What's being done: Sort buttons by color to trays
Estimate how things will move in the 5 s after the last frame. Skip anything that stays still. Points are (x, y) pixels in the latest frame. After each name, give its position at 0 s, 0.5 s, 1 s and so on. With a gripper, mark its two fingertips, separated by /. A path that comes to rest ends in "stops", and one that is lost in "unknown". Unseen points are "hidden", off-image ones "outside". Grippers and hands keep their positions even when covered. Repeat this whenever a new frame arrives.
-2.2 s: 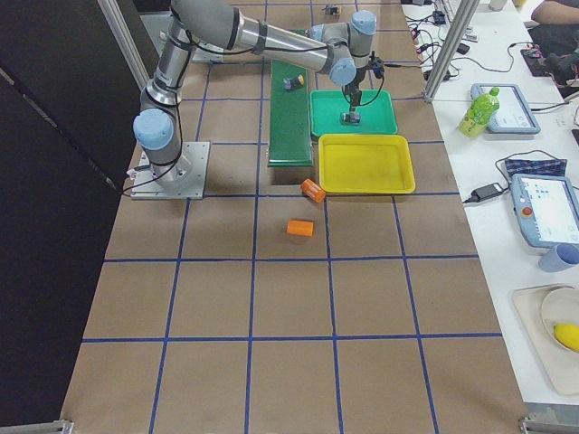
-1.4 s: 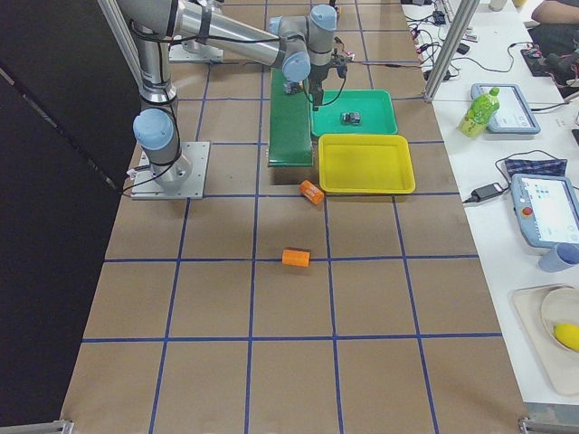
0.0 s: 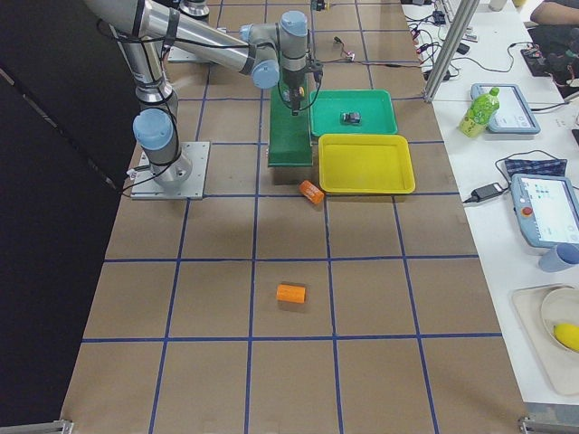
yellow push button: (294, 93) (294, 96) (294, 99) (294, 102) (294, 106) (295, 110) (308, 115) (326, 121) (345, 128) (359, 146) (366, 157)
robot's left gripper: (318, 10)/(318, 13) (294, 26)/(294, 29) (289, 38)/(290, 43) (291, 29)/(291, 40) (297, 13)/(297, 24) outside/(298, 5) outside outside stops
robot's right gripper: (292, 99)/(294, 115) (293, 99)/(295, 115) (291, 99)/(294, 115) (291, 100)/(294, 116) (291, 100)/(293, 116) (292, 103)/(295, 120) (296, 110)/(298, 122) (309, 110)/(311, 116) (347, 126)/(349, 131) (357, 135)/(361, 145) (344, 115)/(351, 132)

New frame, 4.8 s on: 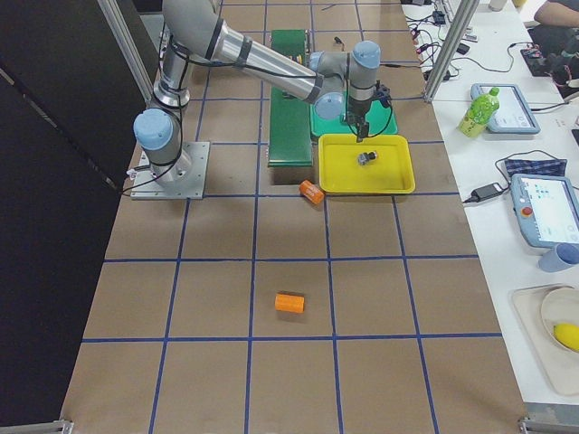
green push button: (290, 93) (291, 96) (291, 98) (291, 100) (291, 103) (291, 106) (291, 109) (291, 112) (291, 114) (291, 118) (293, 120)
robot's right gripper: (353, 127)/(359, 142) (330, 103)/(336, 120) (305, 105)/(310, 122) (300, 110)/(305, 126) (299, 108)/(303, 125) (295, 108)/(298, 125) (294, 109)/(296, 126) (294, 109)/(296, 126) (293, 109)/(296, 126) (292, 110)/(295, 127) (290, 114)/(292, 131)

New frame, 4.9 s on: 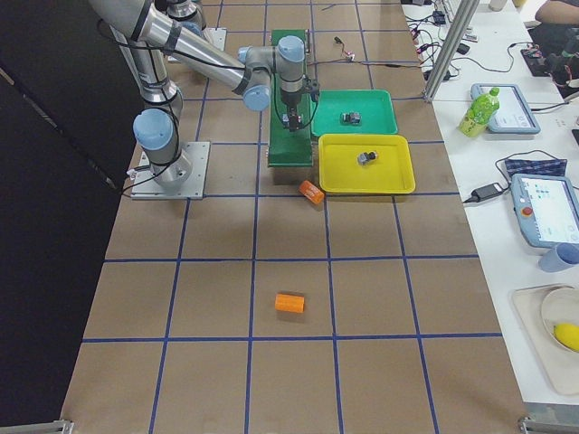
green push button: (291, 120) (299, 117) (312, 113) (335, 110) (338, 115) (342, 120) (345, 124) stops
yellow push button: hidden hidden (292, 92) (292, 96) (293, 98) (293, 101) (293, 104) (293, 107) (293, 109) (293, 113) (294, 116)
robot's right gripper: (290, 113)/(292, 130) (291, 119)/(293, 130) (309, 113)/(310, 120) (337, 109)/(339, 116) (341, 104)/(346, 119) (329, 92)/(335, 108) (306, 93)/(311, 110) (291, 98)/(294, 114) (289, 98)/(293, 115) (286, 103)/(289, 120) (286, 111)/(289, 125)

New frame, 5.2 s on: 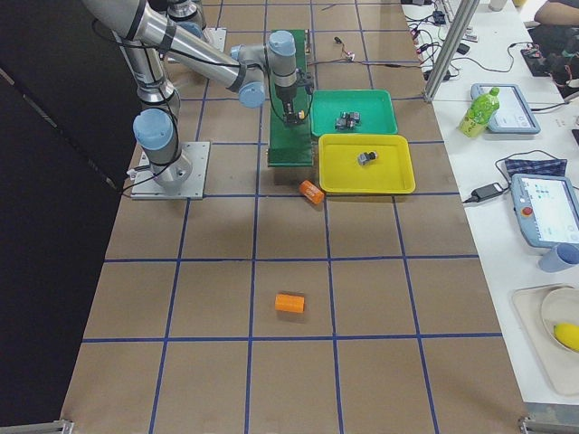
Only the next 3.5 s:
yellow push button: (294, 118) (315, 116) (337, 121) (340, 131) (344, 140) (346, 147) stops
robot's right gripper: (288, 115)/(290, 124) (303, 112)/(304, 118) (335, 123)/(337, 129) (345, 127)/(348, 139) (338, 98)/(342, 116) (327, 59)/(331, 77) (317, 56)/(320, 74) (298, 62)/(298, 80)

